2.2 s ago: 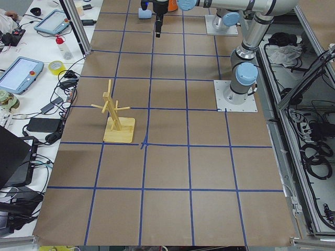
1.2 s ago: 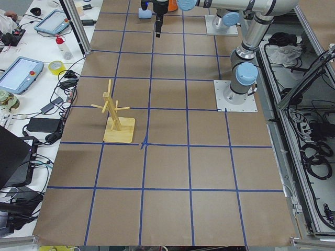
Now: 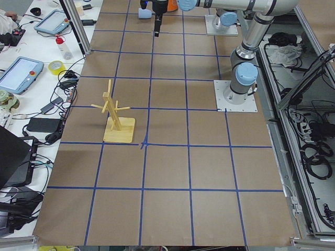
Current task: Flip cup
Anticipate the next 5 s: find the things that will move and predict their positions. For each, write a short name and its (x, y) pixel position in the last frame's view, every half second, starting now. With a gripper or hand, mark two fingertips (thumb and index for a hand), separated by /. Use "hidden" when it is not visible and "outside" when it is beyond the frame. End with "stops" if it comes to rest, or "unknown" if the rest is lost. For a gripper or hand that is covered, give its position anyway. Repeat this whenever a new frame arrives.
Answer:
light blue cup: (145, 14) (145, 14) (145, 14) (145, 14) (145, 14) (144, 13) (142, 14) (142, 27) (142, 40) (144, 48) (147, 54)
left gripper: outside outside outside outside outside (142, 16)/(142, 11) (141, 18)/(141, 13) (140, 27)/(145, 26) (138, 37)/(148, 39) (140, 45)/(150, 47) (142, 52)/(152, 53)

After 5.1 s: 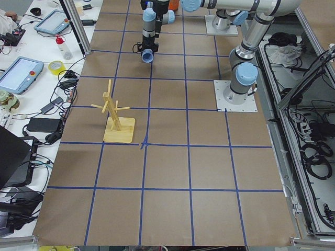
right gripper: (157, 38)/(157, 34) (158, 38)/(158, 35) (159, 39)/(159, 35) (157, 43)/(157, 39) (154, 49)/(154, 44) (150, 55)/(150, 51) (148, 57)/(148, 53) (147, 59)/(147, 54) (146, 59)/(146, 55) (145, 58)/(145, 55) (143, 53)/(143, 51)

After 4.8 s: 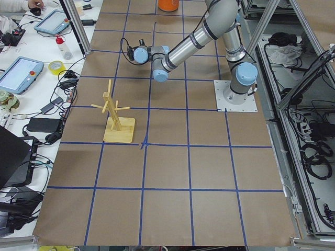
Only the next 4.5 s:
light blue cup: hidden (139, 47) (137, 53) (135, 60) (129, 70) (123, 80) (123, 82) (124, 84) stops
right gripper: (144, 56)/(144, 54) (140, 47)/(140, 45) (138, 50)/(138, 48) (136, 55)/(136, 52) (130, 64)/(131, 62) (125, 74)/(127, 72) (127, 72)/(130, 69) (129, 70)/(134, 66) (133, 64)/(139, 59) (145, 46)/(148, 42)
human hand: (38, 7)/(43, 9) (36, 7)/(39, 5) (34, 7)/(37, 5) (32, 8)/(34, 6) (32, 8)/(34, 5) (32, 7)/(34, 5) (35, 9)/(38, 7) (38, 11)/(42, 8) (40, 12)/(44, 10) (35, 13)/(39, 13)

